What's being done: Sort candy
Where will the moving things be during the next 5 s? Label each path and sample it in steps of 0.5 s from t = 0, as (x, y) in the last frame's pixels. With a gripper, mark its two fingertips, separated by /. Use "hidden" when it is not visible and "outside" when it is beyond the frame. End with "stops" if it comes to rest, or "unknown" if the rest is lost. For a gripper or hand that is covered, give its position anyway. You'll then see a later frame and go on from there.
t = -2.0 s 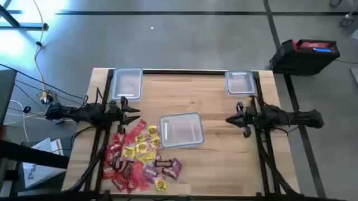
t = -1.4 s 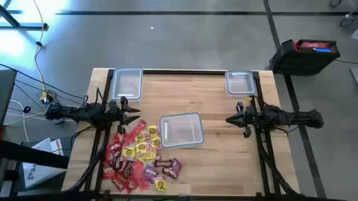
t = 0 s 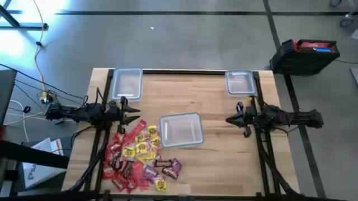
clear plastic container: (181, 131) (181, 131) (181, 131) (181, 131) (181, 129) (182, 123) stops
clear lid with blue rim: (181, 130) (181, 130) (181, 130) (181, 130) (181, 128) (182, 122) stops
left gripper: (140, 111)/(140, 116) (140, 106)/(140, 111) (146, 117)/(145, 122) (152, 133)/(152, 137) (161, 131)/(161, 135) (163, 129)/(164, 133) (165, 124)/(165, 128) (174, 121)/(174, 124) (183, 117)/(183, 121) (186, 118)/(186, 123) (186, 118)/(186, 123)
right gripper: (225, 119)/(225, 121) (225, 119)/(225, 120) (222, 121)/(222, 122) (217, 124)/(217, 126) (209, 130)/(209, 132) (206, 119)/(207, 122) (213, 125)/(213, 128) (210, 129)/(211, 131) (208, 133)/(208, 135) (205, 126)/(202, 133) (204, 127)/(201, 133)

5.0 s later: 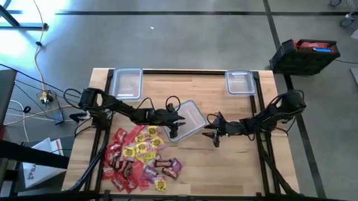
clear plastic container: (183, 122) (182, 121) (182, 122) (181, 121) (179, 121) (179, 121) (185, 122) (188, 125) (190, 127) (190, 125) (187, 121)
clear lid with blue rim: (183, 121) (182, 119) (182, 120) (181, 120) (179, 120) (179, 120) (185, 120) (188, 124) (190, 126) (190, 124) (187, 120)
left gripper: (186, 118)/(186, 123) (185, 117)/(186, 121) (185, 118)/(185, 123) (183, 118)/(184, 122) (167, 113)/(166, 117) (157, 113)/(156, 118) (159, 124)/(158, 129) (165, 132)/(164, 137) (169, 135)/(169, 140) stops
right gripper: (204, 127)/(201, 133) (199, 128)/(195, 134) (198, 131)/(195, 137) (198, 134)/(197, 140) (195, 126)/(193, 133) (184, 121)/(181, 127) (182, 119)/(179, 125) (181, 121)/(180, 129) (189, 124)/(189, 132) (200, 122)/(199, 129) (192, 116)/(191, 124)

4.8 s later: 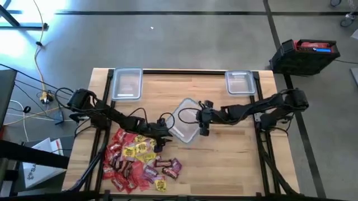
left gripper: (173, 136)/(173, 141) (166, 136)/(166, 140) (167, 130)/(169, 135) (168, 137)/(169, 142) (169, 143)/(169, 149) (166, 138)/(166, 143) (163, 133)/(163, 138) (160, 128)/(160, 133) (163, 127)/(163, 132) (165, 127)/(166, 132) (167, 127)/(169, 133)
right gripper: (197, 116)/(197, 123) (185, 117)/(183, 125) (179, 118)/(177, 126) (179, 118)/(178, 125) (179, 118)/(178, 125) (180, 116)/(178, 123) (181, 114)/(179, 121) (182, 112)/(179, 119) (180, 112)/(177, 119) (178, 112)/(176, 119) (177, 112)/(175, 119)

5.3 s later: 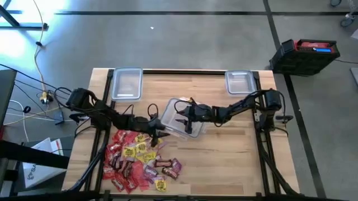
clear plastic container: (183, 119) (184, 121) (183, 116) (182, 115) (182, 115) (182, 114) (183, 114) (183, 114) (183, 115) (184, 115) (187, 113)
clear lid with blue rim: (183, 118) (184, 119) (183, 115) (182, 114) (182, 113) (182, 113) (183, 113) (183, 113) (183, 114) (185, 113) (187, 112)
left gripper: (167, 128)/(171, 135) (158, 123)/(158, 128) (167, 133)/(167, 138) (158, 123)/(158, 128) (160, 117)/(160, 121) (162, 117)/(163, 121) (164, 120)/(166, 125) (164, 120)/(167, 124) (164, 121)/(167, 126) (168, 121)/(170, 126) (174, 119)/(175, 124)
right gripper: (177, 113)/(175, 119) (188, 118)/(187, 126) (192, 112)/(190, 118) (184, 108)/(182, 116) (177, 110)/(175, 117) (175, 112)/(174, 120) (175, 113)/(174, 120) (175, 113)/(174, 120) (175, 114)/(175, 121) (178, 118)/(177, 125) (183, 123)/(182, 131)

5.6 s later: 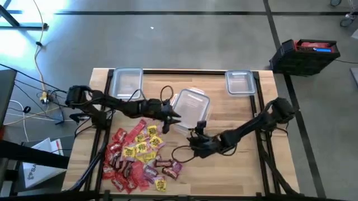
clear plastic container: (190, 111) (188, 110) (186, 109) (184, 108) (183, 110) (182, 113) (181, 114) stops
clear lid with blue rim: (191, 109) (189, 108) (186, 107) (184, 106) (187, 103) (191, 100) (199, 99) (223, 110) (236, 129) (242, 138) (239, 147)
left gripper: (181, 117)/(181, 121) (178, 122)/(177, 126) (175, 127)/(174, 132) (171, 132)/(170, 137) (168, 135)/(167, 140) (165, 137)/(165, 143) (162, 140)/(163, 145) (161, 140)/(162, 145) (160, 139)/(160, 145) stops
right gripper: (189, 129)/(187, 138) (187, 126)/(184, 133) (185, 123)/(182, 127) (183, 120)/(179, 122) (188, 113)/(184, 115) (192, 106)/(189, 108) (200, 100)/(199, 102) (221, 106)/(220, 108) (231, 120)/(230, 122) (233, 127)/(231, 130) (231, 127)/(229, 130)

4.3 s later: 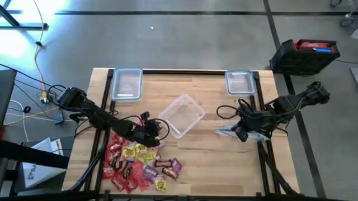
clear plastic container: (181, 116) (181, 116) (181, 116) (181, 116) (181, 116) (181, 116) (181, 116) (180, 112) (179, 108) stops
clear lid with blue rim: (242, 134) (243, 145) (228, 147) (223, 146) (222, 145) (235, 142) stops
yellow candy packet: (156, 142) (156, 142) (156, 142) (156, 142) (156, 141) (160, 137) stops
yellow candy packet: (142, 147) (142, 147) (142, 147) (142, 147) (146, 149) (157, 150) (158, 150) stops
yellow candy packet: hidden hidden hidden hidden hidden hidden hidden hidden (145, 137) (151, 130) (157, 121)
left gripper: (159, 139)/(160, 144) (159, 138)/(160, 143) (156, 139)/(156, 144) (149, 141)/(147, 146) (146, 144)/(143, 150) (151, 145)/(149, 151) (151, 145)/(150, 151) (148, 142)/(147, 147) (146, 140)/(145, 143) (151, 132)/(150, 135) (159, 123)/(158, 125)
right gripper: (234, 127)/(232, 130) (232, 128)/(230, 130) (229, 126)/(227, 128) (230, 122)/(226, 124) (218, 127)/(215, 137) (222, 128)/(220, 136) (190, 138)/(189, 147) (181, 136)/(180, 144) (172, 133)/(171, 141) (168, 133)/(168, 141) (166, 134)/(165, 141)

